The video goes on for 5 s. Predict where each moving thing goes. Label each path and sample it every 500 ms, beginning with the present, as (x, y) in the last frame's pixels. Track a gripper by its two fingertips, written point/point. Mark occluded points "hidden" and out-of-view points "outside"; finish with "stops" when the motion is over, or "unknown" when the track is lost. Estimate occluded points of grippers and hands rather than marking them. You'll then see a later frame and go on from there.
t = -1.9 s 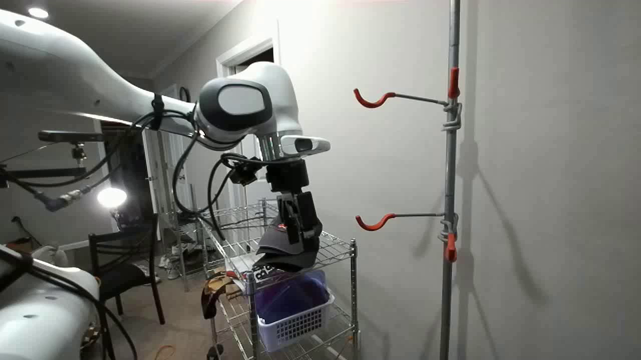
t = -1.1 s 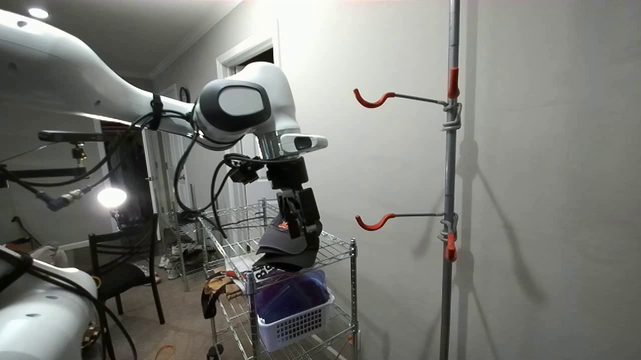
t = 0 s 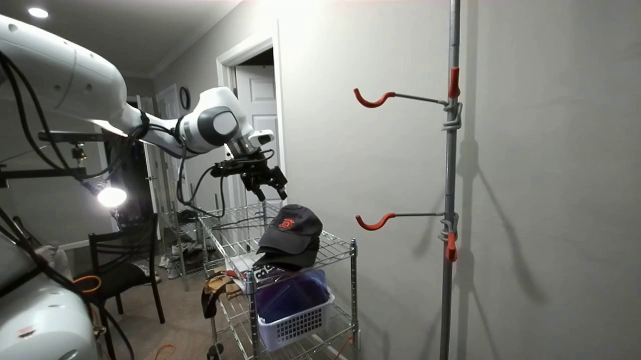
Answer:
navy cap with red B logo: (291, 229) (291, 229) (291, 229) (291, 229) (291, 229) (291, 224) (289, 208) (293, 194) (311, 191) (328, 203) (358, 213)
gripper: (284, 199)/(264, 201) (282, 198)/(262, 200) (273, 201)/(253, 205) (283, 208)/(263, 215) (287, 213)/(276, 217) (286, 214)/(285, 215) (288, 190)/(287, 190) (292, 171)/(292, 171) (312, 161)/(311, 162) (328, 170)/(328, 170) (358, 169)/(357, 170)

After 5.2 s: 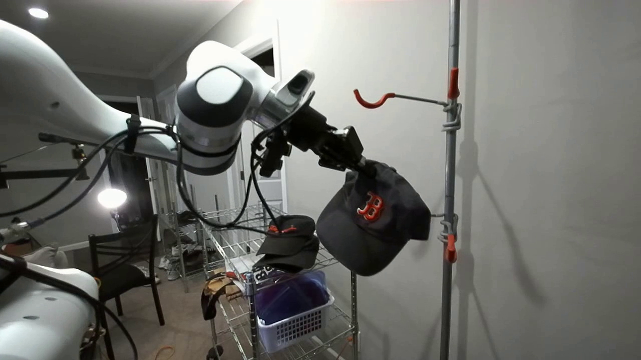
navy cap with red B logo: (373, 216) (398, 226) (418, 230) (433, 225) (437, 246) (437, 252) (456, 274) (462, 289) (455, 298) (450, 303) (449, 303)
gripper: (373, 173)/(372, 173) (395, 180)/(394, 180) (420, 186)/(419, 186) (433, 178)/(432, 178) (435, 206)/(434, 207) (431, 215)/(429, 215) (436, 216)/(423, 220) (425, 220)/(400, 227) (360, 228)/(335, 230) (314, 205)/(288, 208) (286, 201)/(260, 202)

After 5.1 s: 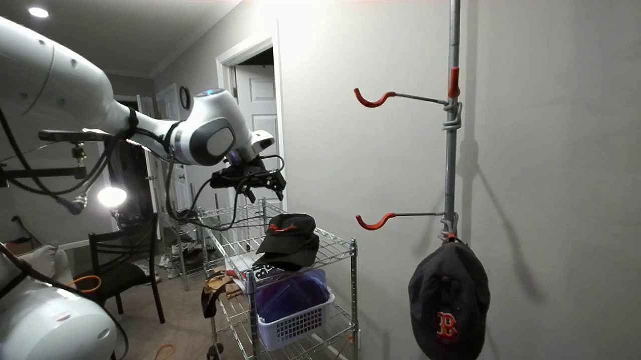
black Cornell 2021 cap: (289, 234) (289, 234) (289, 234) (289, 234) (289, 231) (289, 227) (289, 223) (291, 194) (298, 194) (306, 193) (314, 191)
gripper: (281, 200)/(256, 202) (275, 199)/(252, 202) (282, 209)/(260, 212) (285, 218)/(263, 220) (280, 226)/(269, 227) (278, 225)/(277, 225) (284, 210)/(284, 210) (290, 174)/(289, 175) (298, 172)/(297, 172) (313, 165)/(313, 165) (316, 163)/(316, 163)

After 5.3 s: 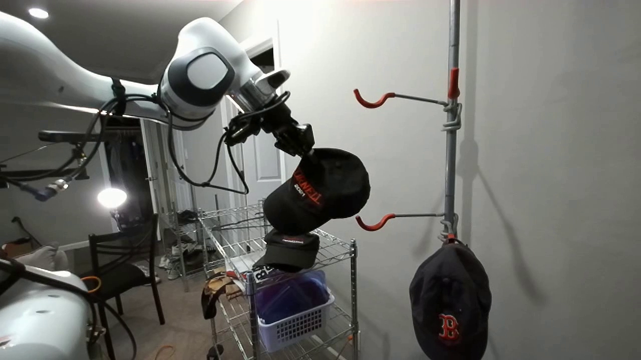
black Cornell 2021 cap: (319, 190) (365, 141) (399, 72) (420, 27) (431, 14) (435, 48) (434, 70) (430, 95) (446, 113) (467, 128) (489, 144)
gripper: (316, 163)/(316, 164) (356, 106)/(356, 107) (386, 40)/(385, 41) outside outside (421, 10)/(421, 12) (422, 38)/(421, 39) (415, 46)/(413, 51) (415, 37)/(403, 63) (411, 28)/(391, 69) (382, 58)/(360, 89)

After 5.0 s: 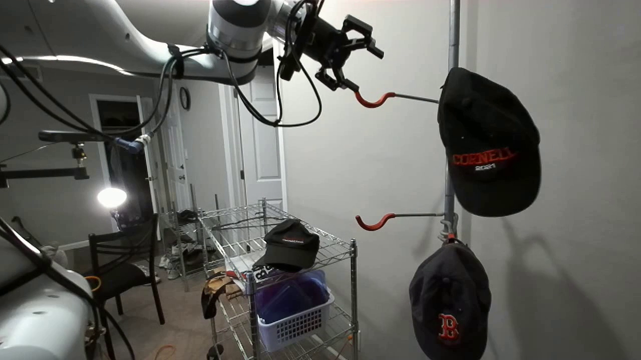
black Cornell 2021 cap: (489, 144) (487, 143) (458, 142) (463, 144) (455, 144) (458, 145) (455, 145) (450, 145) (453, 145) (455, 145) (464, 145)
black Engineering cap: (288, 247) (288, 247) (288, 247) (288, 247) (288, 247) (288, 247) (288, 247) (288, 247) (288, 247) (290, 245) (295, 233)
gripper: (382, 58)/(360, 89) (346, 101)/(323, 123) (301, 148)/(278, 163) (291, 175)/(267, 186) (286, 185)/(262, 195) (282, 204)/(257, 210) (296, 216)/(271, 220) (302, 220)/(279, 224) (301, 222)/(289, 224) (298, 221)/(297, 221) (305, 197)/(304, 197)

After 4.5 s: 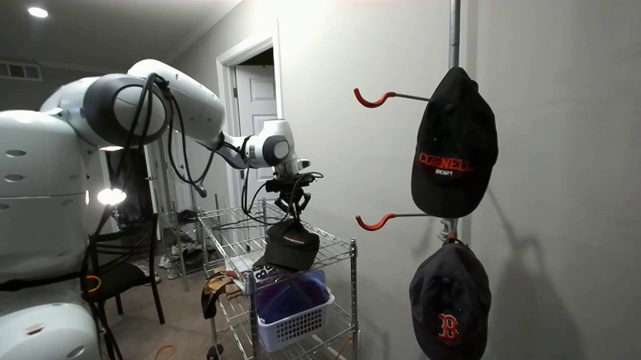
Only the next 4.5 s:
black Engineering cap: (289, 246) (295, 234) (316, 177) (323, 137) (326, 95) (333, 67) (345, 62) (363, 79) (365, 136) (365, 138)
gripper: (298, 221)/(297, 221) (304, 201)/(303, 201) (313, 148)/(313, 148) (316, 107)/(316, 108) (315, 63)/(315, 64) (324, 25)/(323, 26) (341, 25)/(340, 26) (359, 36)/(358, 37) (362, 22)/(356, 40) (350, 21)/(338, 52)

